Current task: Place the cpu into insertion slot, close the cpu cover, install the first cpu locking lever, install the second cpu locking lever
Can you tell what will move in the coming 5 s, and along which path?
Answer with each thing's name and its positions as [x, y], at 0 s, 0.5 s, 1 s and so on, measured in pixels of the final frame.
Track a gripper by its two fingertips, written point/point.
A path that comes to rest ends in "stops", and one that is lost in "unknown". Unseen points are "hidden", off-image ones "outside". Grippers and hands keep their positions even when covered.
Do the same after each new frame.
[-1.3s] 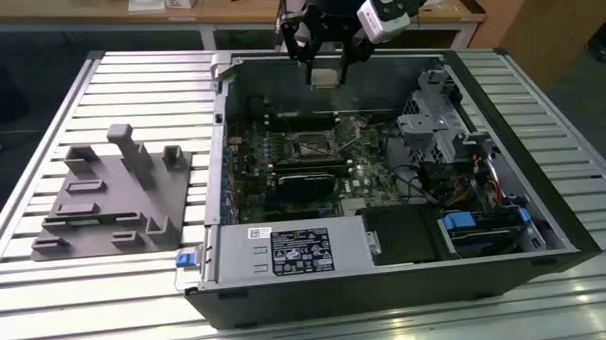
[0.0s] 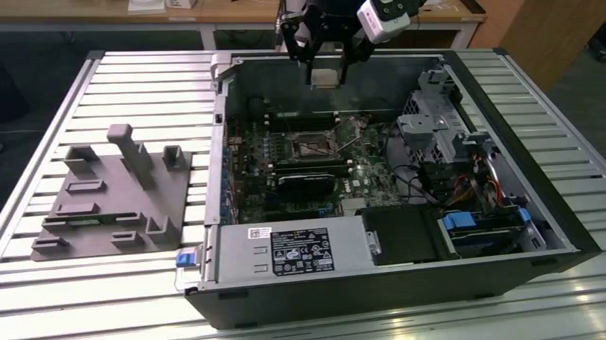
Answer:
silver CPU chip: [325, 78] [324, 82] [324, 86] [323, 89] [323, 92] [322, 96] [321, 100] [321, 104] [320, 107] [319, 110] [318, 113]
gripper: [338, 88]/[311, 88] [338, 91]/[311, 91] [337, 96]/[310, 96] [336, 99]/[310, 100] [336, 103]/[310, 103] [335, 106]/[309, 106] [335, 109]/[309, 109] [334, 112]/[309, 112] [333, 115]/[308, 116] [332, 118]/[307, 118] [330, 120]/[306, 121]

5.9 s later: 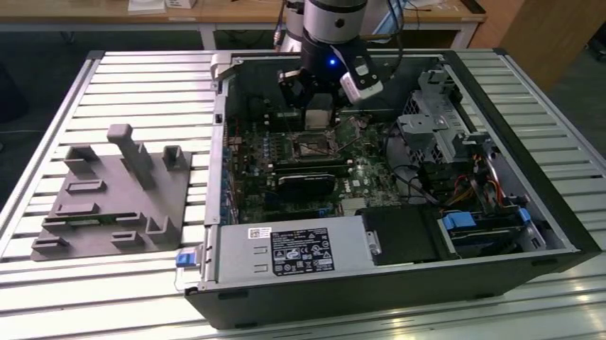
gripper: [329, 125]/[305, 126] [328, 129]/[305, 129] [328, 132]/[304, 132] [327, 134]/[304, 134] [327, 134]/[304, 134] [328, 135]/[305, 134] [329, 136]/[305, 133] stops

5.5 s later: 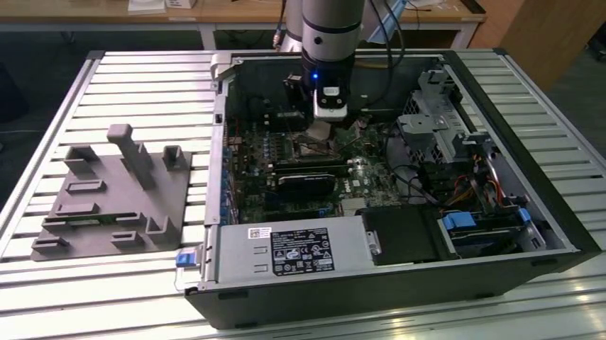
gripper: [331, 141]/[310, 132] [331, 142]/[311, 132] [331, 143]/[312, 132] [331, 144]/[313, 132] [331, 145]/[314, 132] [331, 147]/[316, 132] [330, 148]/[317, 133] [330, 149]/[318, 133] stops

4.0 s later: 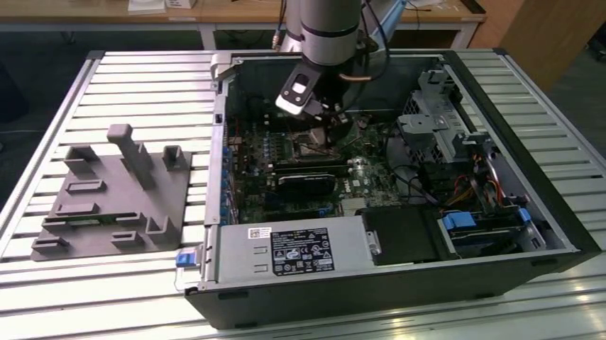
gripper: [329, 150]/[319, 134] [328, 151]/[320, 134] [328, 152]/[321, 135] [327, 153]/[322, 136] [326, 153]/[323, 136] [325, 152]/[321, 135] [323, 153]/[320, 136] [323, 153]/[319, 136] [320, 154]/[316, 137] stops

